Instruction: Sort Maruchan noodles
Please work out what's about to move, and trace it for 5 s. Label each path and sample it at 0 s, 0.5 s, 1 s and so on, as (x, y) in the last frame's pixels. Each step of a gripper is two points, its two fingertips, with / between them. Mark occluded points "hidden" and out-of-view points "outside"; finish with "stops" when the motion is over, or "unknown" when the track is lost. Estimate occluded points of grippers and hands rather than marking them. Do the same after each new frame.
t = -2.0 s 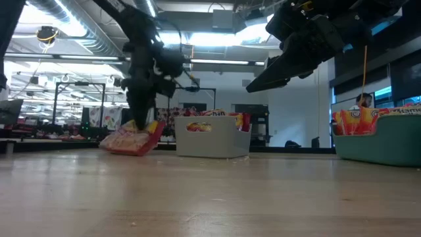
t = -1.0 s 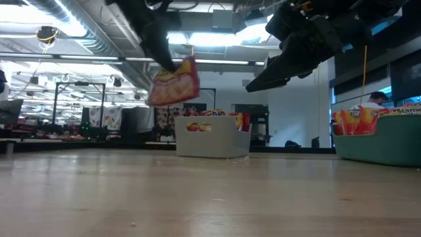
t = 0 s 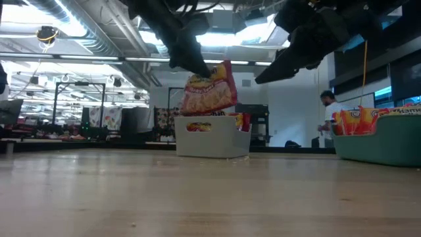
red and pink Maruchan noodle packet: (209, 90) (208, 94) (208, 101) (205, 108) (200, 110) (198, 110) (195, 111) (191, 112) (186, 115) (184, 117) (184, 119)
white plastic basket: (212, 136) (212, 136) (212, 136) (210, 136) (208, 136) (207, 136) (205, 136) (202, 136) (199, 136) stops
robot's left gripper: (209, 77)/(209, 77) (211, 79)/(211, 79) (207, 85)/(207, 85) (207, 101)/(207, 101) (198, 95)/(198, 95) (197, 98)/(197, 98) (197, 98)/(197, 98) (188, 102)/(188, 102) (182, 99)/(182, 99) (178, 117)/(178, 118) (179, 118)/(179, 118)
robot's right gripper: (264, 74)/(256, 82) (266, 77)/(259, 84) (267, 77)/(259, 84) (267, 78)/(260, 85) (255, 83)/(251, 88) (231, 113)/(232, 113) (213, 125)/(213, 125) (210, 129)/(210, 129) (210, 125)/(210, 125) (212, 126)/(212, 126) (204, 125)/(204, 125)

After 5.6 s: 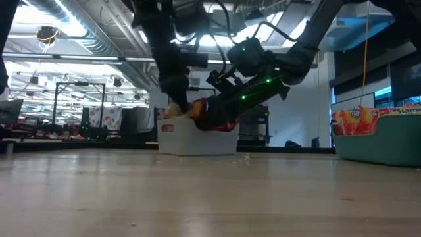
red and pink Maruchan noodle packet: (184, 120) (184, 121) (184, 122) (185, 122) (185, 122) (197, 123) (206, 123) (206, 123) (207, 124) (210, 124) (214, 124)
white plastic basket: (198, 136) (198, 136) (199, 136) (199, 136) (199, 136) (201, 136) (204, 136) (204, 137) (206, 137) (208, 136) (212, 137)
robot's left gripper: (187, 111)/(187, 111) (182, 114)/(182, 114) (184, 113)/(185, 115) (168, 101)/(169, 103) (153, 123)/(156, 124) (163, 139)/(164, 137) (170, 134)/(172, 133) (175, 120)/(175, 117) (184, 136)/(185, 136) (183, 131)/(185, 132) (188, 116)/(189, 117)
robot's right gripper: (194, 131)/(194, 131) (196, 129)/(196, 129) (203, 128)/(203, 128) (231, 122)/(231, 122) (231, 141)/(231, 141) (231, 141)/(231, 141) (235, 139)/(235, 139) (240, 137)/(240, 137) (221, 135)/(221, 135) (224, 132)/(225, 132) (232, 112)/(232, 112)

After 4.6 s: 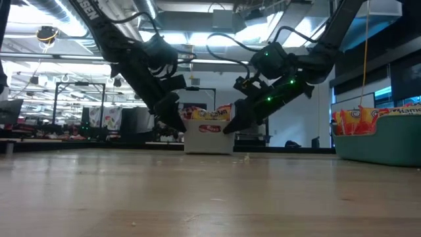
robot's left gripper: (183, 131)/(185, 132) (189, 112)/(190, 113) (177, 92)/(177, 90) (161, 84)/(161, 81) (147, 76)/(144, 71) (129, 69)/(124, 62) (119, 64)/(114, 57) (113, 61)/(108, 54) stops
robot's right gripper: (224, 131)/(224, 131) (236, 105)/(236, 105) (265, 77)/(265, 77) (278, 64)/(278, 64) (282, 64)/(282, 64) (283, 63)/(283, 63) (301, 68)/(301, 68) (310, 63)/(310, 63) (320, 72)/(320, 72) (325, 66)/(325, 66) (325, 66)/(325, 66)

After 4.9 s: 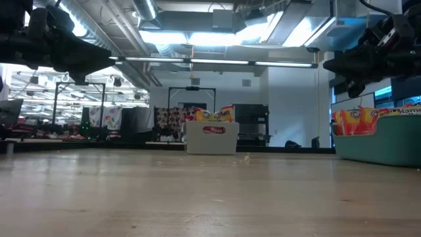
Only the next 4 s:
robot's right gripper: (325, 66)/(325, 66) (320, 73)/(320, 73) stops

